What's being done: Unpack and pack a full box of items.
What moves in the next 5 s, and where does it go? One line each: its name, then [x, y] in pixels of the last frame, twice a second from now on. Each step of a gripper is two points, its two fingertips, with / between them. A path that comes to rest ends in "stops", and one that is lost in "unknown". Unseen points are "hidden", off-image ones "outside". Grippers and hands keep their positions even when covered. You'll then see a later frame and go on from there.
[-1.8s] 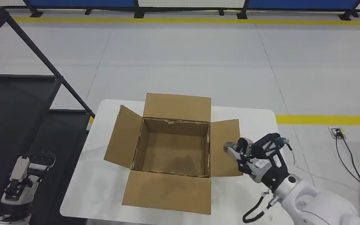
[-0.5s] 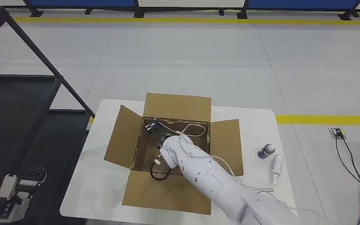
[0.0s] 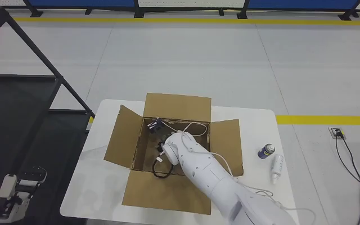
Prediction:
white plastic bottle: [277, 168] [277, 168] [277, 168] [277, 168] [277, 168] [277, 168] [270, 166] [233, 157] [197, 148] [167, 153] [172, 155]
robot's right gripper: [154, 148]/[176, 135] [149, 142]/[170, 127] [164, 156]/[191, 135] [258, 143]/[295, 144] [267, 161]/[300, 167] [267, 164]/[290, 168] [272, 166]/[282, 167] [276, 143]/[286, 144] [199, 150]/[207, 142] [163, 155]/[167, 146] [171, 159]/[174, 151]

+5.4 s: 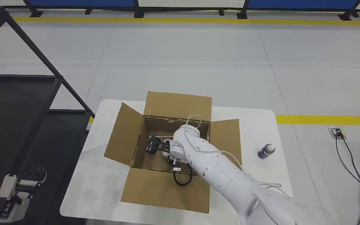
blue spray can: [266, 151] [266, 151] [266, 151] hidden [266, 151] [261, 147] [249, 137] [205, 141] [183, 144] stops
robot's right gripper: [169, 163]/[175, 150] [163, 153]/[169, 140] [179, 161]/[198, 130] [257, 144]/[291, 138] [256, 150]/[286, 149] [262, 145]/[274, 144] [264, 130]/[273, 129] [191, 141]/[200, 135] [176, 140]/[183, 135] [175, 142]/[185, 134] [170, 142]/[190, 128]

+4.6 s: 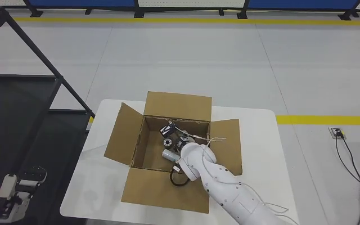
robot's left gripper: [38, 167]/[10, 177] [38, 167]/[10, 177] [38, 167]/[10, 177] [73, 152]/[68, 156] [106, 145]/[115, 149] [126, 149]/[138, 156] [144, 152]/[157, 155] [145, 153]/[157, 152] [147, 152]/[160, 151] [128, 144]/[133, 147] [98, 173]/[103, 175]
robot's right gripper: [174, 142]/[186, 133] [168, 145]/[190, 129] [173, 167]/[196, 141] [186, 150]/[208, 132] [241, 142]/[255, 140] [227, 149]/[236, 144] [205, 145]/[206, 139] [185, 146]/[192, 138] [179, 149]/[191, 137] [188, 140]/[196, 128] [195, 137]/[202, 125]

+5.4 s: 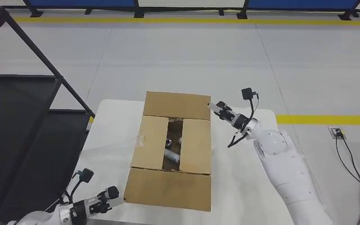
robot's left gripper: [117, 191]/[124, 199] [130, 191]/[131, 202] [132, 171]/[127, 175] [135, 153]/[139, 154] [141, 146]/[152, 146] [145, 140]/[160, 140] [149, 139]/[165, 139] [106, 126]/[105, 117] [84, 135]/[80, 125] [94, 154]/[95, 140] [114, 161]/[117, 143]
robot's right gripper: [208, 105]/[217, 106] [202, 99]/[213, 107] [206, 97]/[209, 105] [201, 99]/[203, 104] [187, 105]/[194, 115] [184, 113]/[190, 127] [189, 120]/[191, 135] [191, 123]/[193, 137] stops

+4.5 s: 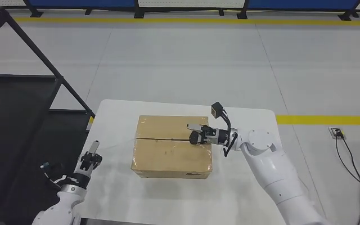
clear tape strip: [109, 148] [109, 148] [109, 147] [109, 144] [107, 140] [106, 135] [104, 134] [102, 130] [104, 125] [115, 119] [128, 117]
robot's left gripper: [95, 156]/[97, 141] [115, 160]/[118, 142] [117, 147]/[110, 127] [108, 142]/[99, 123] [92, 129]/[81, 113] [82, 127]/[69, 110] [77, 127]/[62, 109] [70, 119]/[52, 103] [74, 108]/[61, 94] [102, 99]/[105, 87] [131, 103]/[146, 96]
robot's right gripper: [188, 125]/[191, 137] [189, 124]/[191, 137] [188, 124]/[191, 137] [188, 124]/[191, 137] [189, 124]/[191, 137] [189, 125]/[191, 137] [190, 125]/[192, 137] [190, 125]/[191, 137] [204, 124]/[200, 133] [220, 126]/[210, 134] [227, 125]/[216, 133]

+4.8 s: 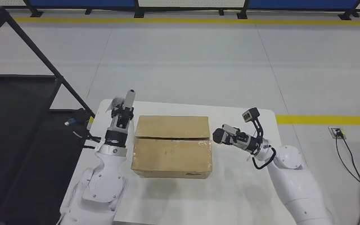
clear tape strip: [123, 116] [135, 118] [147, 120] [156, 123] [162, 126] [169, 135] [172, 140] stops
robot's left gripper: [122, 101]/[133, 92] [144, 106]/[162, 100] [163, 111]/[187, 108] [175, 111]/[201, 109] [184, 114]/[211, 113] [191, 117]/[219, 118] [196, 118]/[224, 120] [193, 109]/[221, 109] [164, 91]/[184, 86] [62, 107]/[65, 97] [41, 124]/[36, 113]
robot's right gripper: [224, 126]/[214, 134] [236, 125]/[222, 133] [253, 129]/[235, 136] [264, 130]/[243, 137] [269, 129]/[247, 136] [274, 129]/[251, 136] [277, 131]/[252, 137] [276, 132]/[252, 138] [254, 156]/[232, 154] [217, 154]/[208, 148] [195, 141]/[195, 139]

